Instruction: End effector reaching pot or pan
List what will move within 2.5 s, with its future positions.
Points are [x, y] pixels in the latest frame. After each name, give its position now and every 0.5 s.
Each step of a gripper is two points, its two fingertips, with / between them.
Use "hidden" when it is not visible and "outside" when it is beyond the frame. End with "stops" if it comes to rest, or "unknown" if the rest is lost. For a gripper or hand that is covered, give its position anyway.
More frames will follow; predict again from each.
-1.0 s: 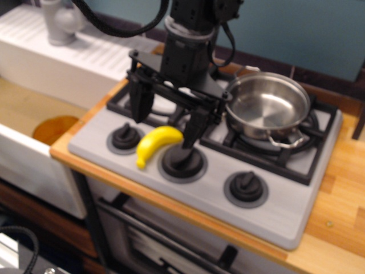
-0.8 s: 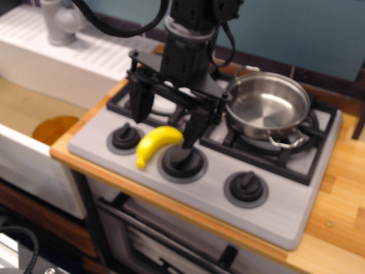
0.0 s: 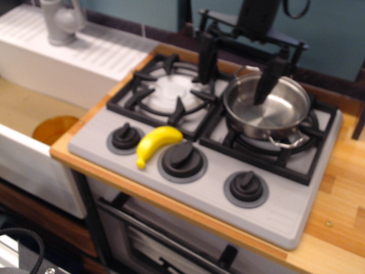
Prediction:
black gripper: [204, 83]/[257, 104] [223, 92]/[271, 112] [210, 92]/[254, 112] [204, 74]/[248, 92] [217, 87]/[257, 103] [212, 99]/[250, 115]

